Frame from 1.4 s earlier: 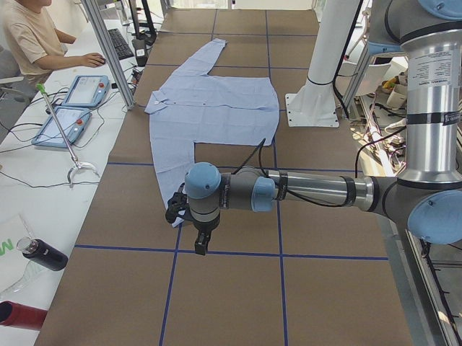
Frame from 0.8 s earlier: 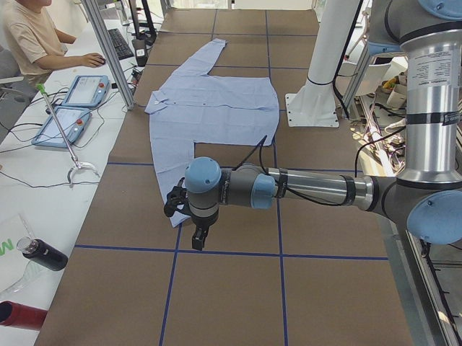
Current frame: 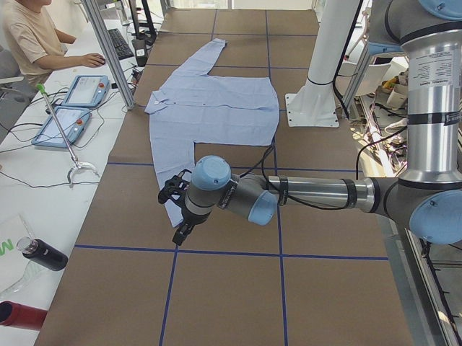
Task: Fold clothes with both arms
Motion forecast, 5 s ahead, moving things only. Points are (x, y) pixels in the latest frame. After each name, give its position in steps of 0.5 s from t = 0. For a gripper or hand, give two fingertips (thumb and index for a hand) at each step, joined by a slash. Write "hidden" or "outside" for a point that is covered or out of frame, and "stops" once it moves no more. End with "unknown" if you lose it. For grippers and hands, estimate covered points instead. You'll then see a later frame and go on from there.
robot's left gripper: (179, 239)/(195, 218) (149, 211)/(170, 194) (145, 201)/(164, 183) (145, 200)/(164, 182) (147, 201)/(167, 184) stops
robot's right gripper: outside outside (218, 10)/(218, 6) (220, 27)/(222, 23) (223, 33)/(224, 30) (222, 40)/(223, 37) (222, 42)/(224, 39) (223, 43)/(224, 40) (223, 43)/(224, 41) (223, 42)/(223, 42) (214, 41)/(214, 41)

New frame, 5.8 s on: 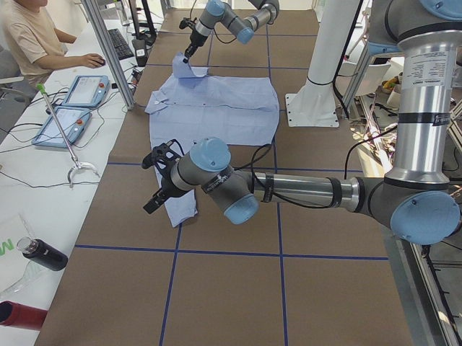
robot's left gripper: (148, 207)/(167, 189) (148, 212)/(167, 193) (149, 215)/(167, 196) (149, 216)/(167, 197) (149, 218)/(167, 198) (149, 215)/(166, 196) (162, 205)/(172, 185) (178, 212)/(182, 191) (187, 215)/(190, 196) (189, 219)/(192, 201) (188, 213)/(190, 206)
robot's right gripper: (185, 63)/(185, 63) (178, 83)/(178, 83) (183, 98)/(183, 98) (187, 109)/(187, 109) (184, 113)/(187, 106) (183, 93)/(187, 81) (201, 60)/(201, 50) (209, 42)/(208, 33) (211, 35)/(210, 27) stops

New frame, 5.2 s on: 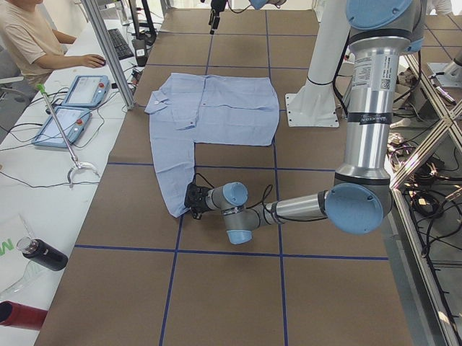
light blue long-sleeved shirt: (204, 120) (205, 118) (207, 116) (209, 113) (211, 110) stops
robot's left gripper: (189, 206)/(189, 206) (183, 183)/(183, 183) (174, 129)/(174, 129) (182, 90)/(182, 90) (185, 76)/(185, 76) (191, 73)/(191, 73) (203, 78)/(203, 77) (211, 76)/(211, 76) (214, 78)/(216, 67) (223, 86)/(228, 73) (230, 114)/(236, 101)
robot's right gripper: (211, 35)/(210, 27) (211, 35)/(209, 27) (211, 35)/(209, 27) (211, 35)/(210, 27) (211, 35)/(210, 27) (211, 35)/(210, 27) (211, 35)/(210, 27) (211, 36)/(210, 27) (212, 39)/(212, 31) (225, 59)/(226, 52) (251, 70)/(253, 63)

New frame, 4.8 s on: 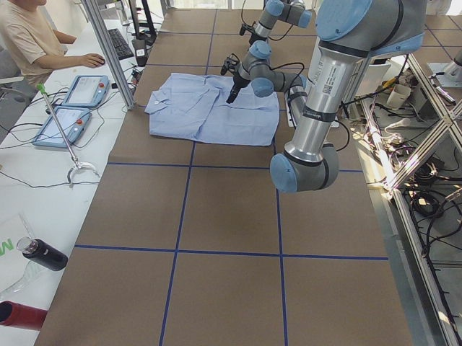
hand on the right: (98, 56)/(105, 59) (98, 56)/(105, 59) (98, 56)/(105, 59) (98, 56)/(105, 59) (97, 56)/(104, 58) (95, 54)/(102, 56) (60, 26)/(65, 26) (32, 4)/(35, 1) outside outside outside
robot's left gripper: (227, 101)/(233, 88) (236, 133)/(241, 117) (250, 145)/(252, 129) (261, 147)/(261, 135) (265, 145)/(265, 136) (265, 145)/(265, 138) stops
robot's right gripper: (242, 69)/(244, 62) (257, 68)/(258, 61) stops

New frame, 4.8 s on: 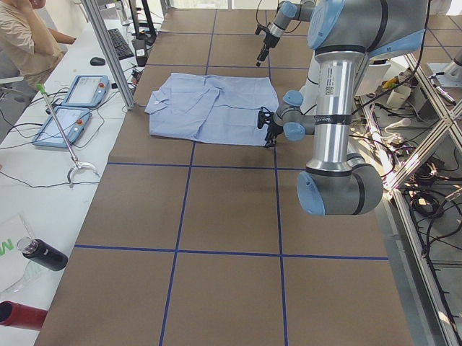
hand on the right: outside outside (68, 50)/(72, 53) (68, 49)/(72, 53) (68, 49)/(71, 53) (67, 50)/(71, 53) (49, 61)/(53, 64) (30, 74)/(33, 77) (13, 85)/(17, 89) (31, 78)/(36, 82) (48, 71)/(55, 75)
hand on the left: outside outside outside outside outside (49, 54)/(54, 54) (45, 59)/(53, 57) (41, 64)/(51, 60) (38, 69)/(50, 63) (43, 66)/(53, 62) (48, 63)/(56, 62)
robot's left gripper: (266, 147)/(266, 141) (267, 144)/(267, 142) (267, 142)/(267, 142) (267, 140)/(267, 140) stops
robot's right gripper: (257, 67)/(257, 61) (257, 67)/(257, 61) (257, 67)/(258, 62) (257, 70)/(257, 65) (260, 74)/(261, 70) (264, 76)/(265, 73) (267, 78)/(268, 75) stops

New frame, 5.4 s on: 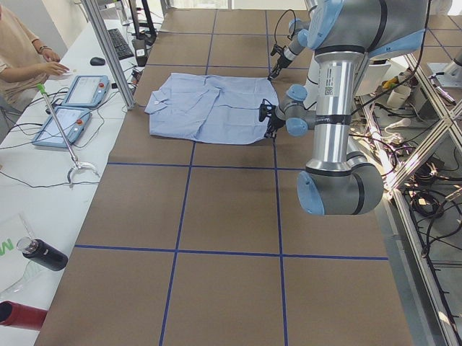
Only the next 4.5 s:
light blue long-sleeved shirt: (213, 109) (213, 109) (213, 109) (213, 109) (213, 107) (214, 105) (223, 106) (225, 108) (219, 112) (214, 115)
hand on the right: (61, 66)/(69, 70) (74, 57)/(80, 59) (82, 50)/(86, 52) (82, 50)/(86, 52) (82, 49)/(87, 52) (83, 49)/(88, 52) (81, 47)/(86, 50) stops
hand on the left: (52, 61)/(58, 61) (71, 54)/(78, 55) (83, 49)/(90, 50) stops
robot's left gripper: (265, 137)/(265, 136) (265, 137)/(265, 136) (265, 136)/(265, 136) (265, 136)/(265, 136) (265, 134)/(265, 134) (270, 119)/(270, 119) (283, 92)/(283, 92) (274, 89)/(274, 89) (232, 97)/(232, 97) (196, 105)/(196, 105)
robot's right gripper: (268, 80)/(268, 78) (267, 80)/(267, 78) (267, 79)/(267, 77) (267, 79)/(268, 78) (267, 78)/(267, 78) (266, 73)/(266, 73) (273, 53)/(273, 53) (270, 44)/(270, 44) (251, 45)/(251, 45) (221, 52)/(221, 52)

